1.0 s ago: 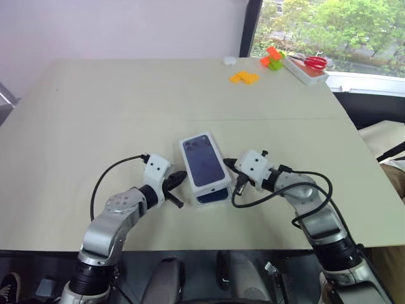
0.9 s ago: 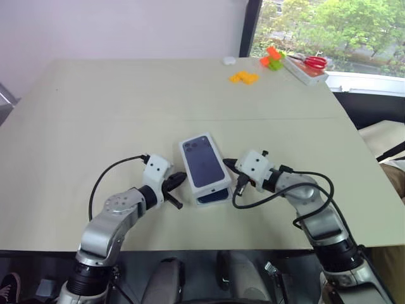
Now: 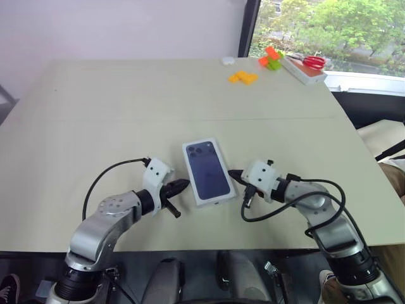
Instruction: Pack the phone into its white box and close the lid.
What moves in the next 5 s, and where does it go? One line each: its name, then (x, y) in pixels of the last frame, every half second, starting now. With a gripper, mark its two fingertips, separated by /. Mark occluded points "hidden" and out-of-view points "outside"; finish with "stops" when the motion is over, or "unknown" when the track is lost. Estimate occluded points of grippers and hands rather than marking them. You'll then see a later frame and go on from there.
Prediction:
left gripper: (189, 181)/(190, 182) (188, 180)/(189, 182) (188, 180)/(188, 182) (191, 182)/(191, 184) (189, 181)/(189, 183) (183, 172)/(184, 174) (193, 152)/(194, 154) (192, 152)/(193, 154) (188, 149)/(189, 151) (191, 166)/(192, 168) (197, 178)/(197, 180)
right gripper: (228, 170)/(228, 172) (227, 171)/(227, 173) (227, 171)/(226, 173) (229, 171)/(229, 173) (227, 170)/(226, 172) (232, 168)/(231, 170) (218, 158)/(217, 160) (218, 159)/(217, 161) (218, 157)/(217, 159) (218, 181)/(217, 183) (218, 194)/(217, 196)

